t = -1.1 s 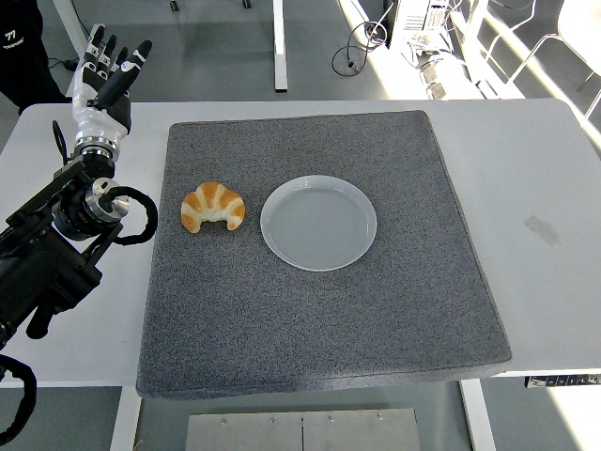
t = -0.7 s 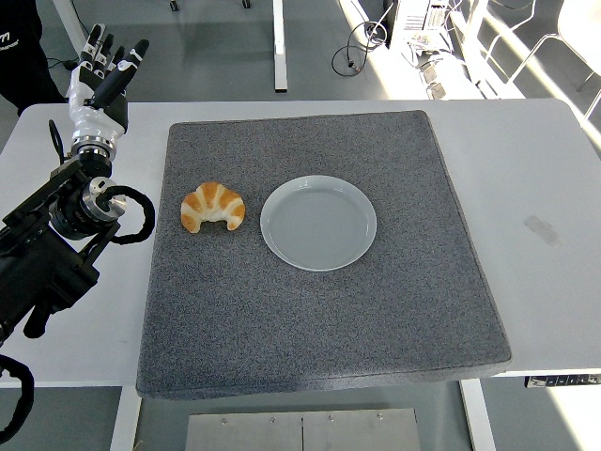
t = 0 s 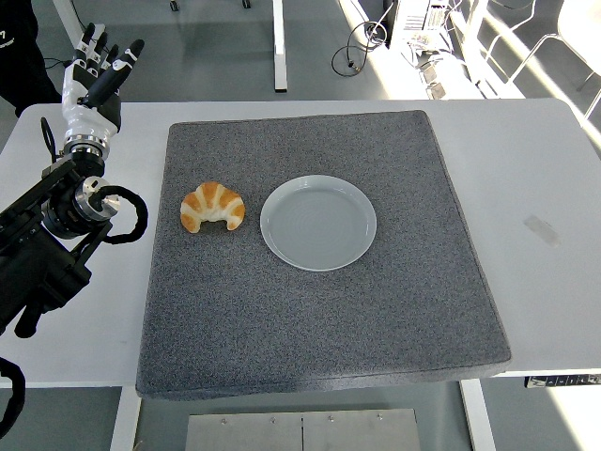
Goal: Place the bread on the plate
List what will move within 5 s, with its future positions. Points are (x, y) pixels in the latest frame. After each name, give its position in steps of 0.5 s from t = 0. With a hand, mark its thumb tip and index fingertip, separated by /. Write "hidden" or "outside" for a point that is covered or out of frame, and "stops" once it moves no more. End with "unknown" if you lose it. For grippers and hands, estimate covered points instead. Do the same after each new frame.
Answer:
black and white robot hand: (141, 40)/(93, 24) (138, 39)/(87, 13) (147, 17)/(103, 0) (179, 48)/(145, 0) (207, 113)/(199, 31) (208, 161)/(220, 82) (185, 192)/(211, 120) (194, 218)/(221, 151) (206, 223)/(230, 169) (210, 223)/(231, 180) (212, 215)/(229, 187)

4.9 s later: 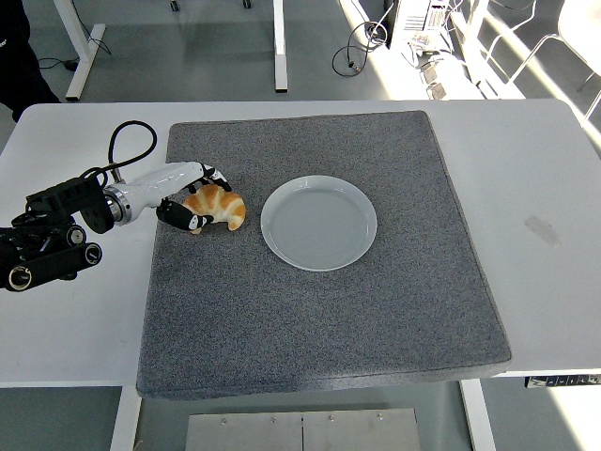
croissant: (214, 207) (211, 185) (231, 155) (278, 157) (311, 180) (314, 199) (312, 212) stops
black and white robot hand: (212, 219)/(230, 190) (214, 188)/(226, 170) (233, 158)/(245, 139) (280, 160)/(293, 141) (313, 182)/(327, 165) (316, 202)/(331, 184) (314, 216)/(331, 192) (315, 213)/(335, 159) (308, 142)/(302, 74) (255, 79)/(220, 21) (186, 45)/(137, 16)

